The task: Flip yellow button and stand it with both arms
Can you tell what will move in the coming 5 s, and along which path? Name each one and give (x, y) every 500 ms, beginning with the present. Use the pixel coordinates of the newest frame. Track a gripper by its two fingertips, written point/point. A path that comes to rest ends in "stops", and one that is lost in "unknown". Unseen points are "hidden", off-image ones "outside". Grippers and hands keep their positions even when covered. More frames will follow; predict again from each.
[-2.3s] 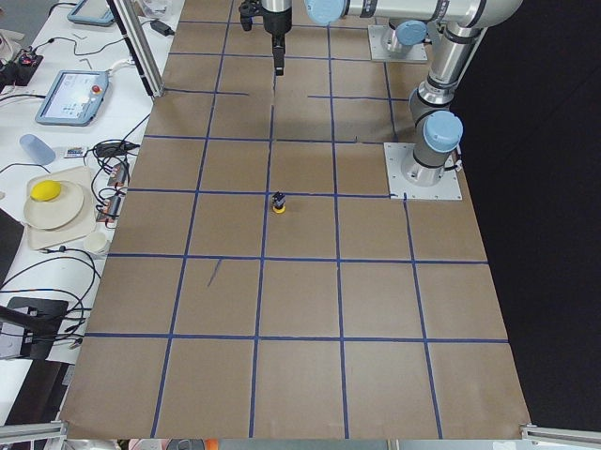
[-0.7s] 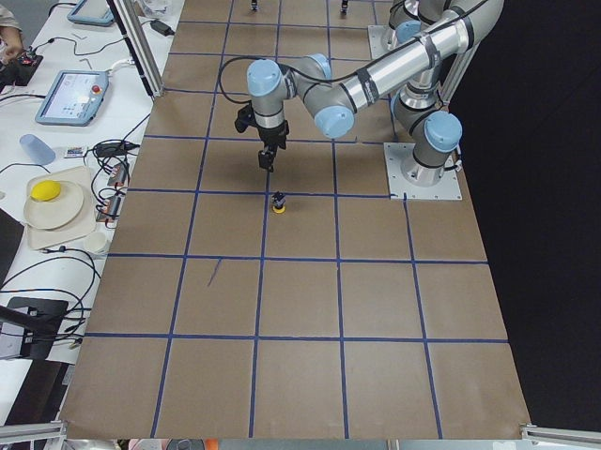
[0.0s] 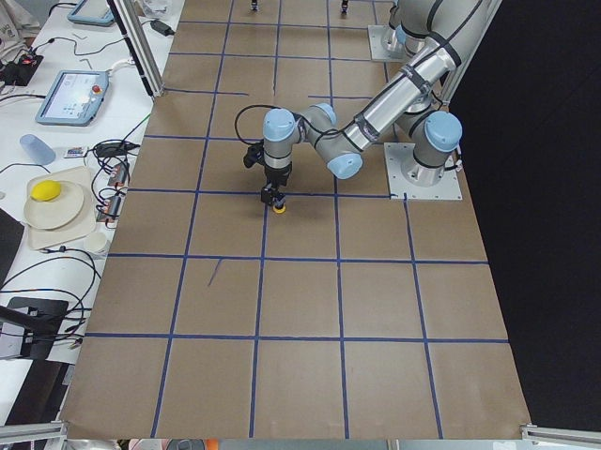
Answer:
robot's left gripper: (271, 206)/(283, 187) (267, 209)/(280, 191) (271, 207)/(277, 198) (270, 184)/(276, 175) (276, 126)/(278, 116) (282, 64)/(281, 52) (289, 19)/(287, 6) (296, 3)/outside stops

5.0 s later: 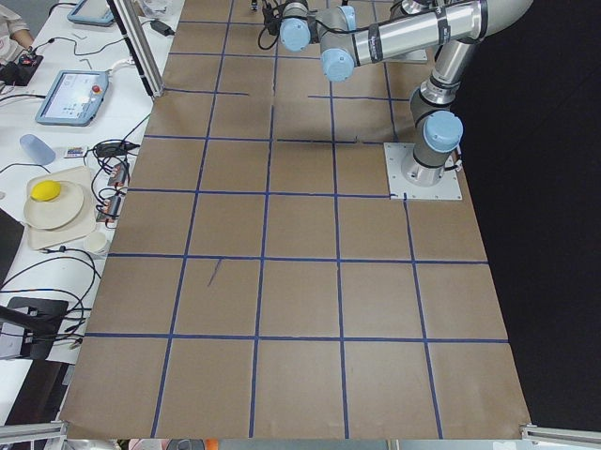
robot's left gripper: (297, 1)/outside (297, 1)/outside (297, 1)/outside (299, 8)/outside (292, 26)/outside (280, 57)/(274, 28) (278, 69)/(275, 45) (282, 80)/(282, 62) stops

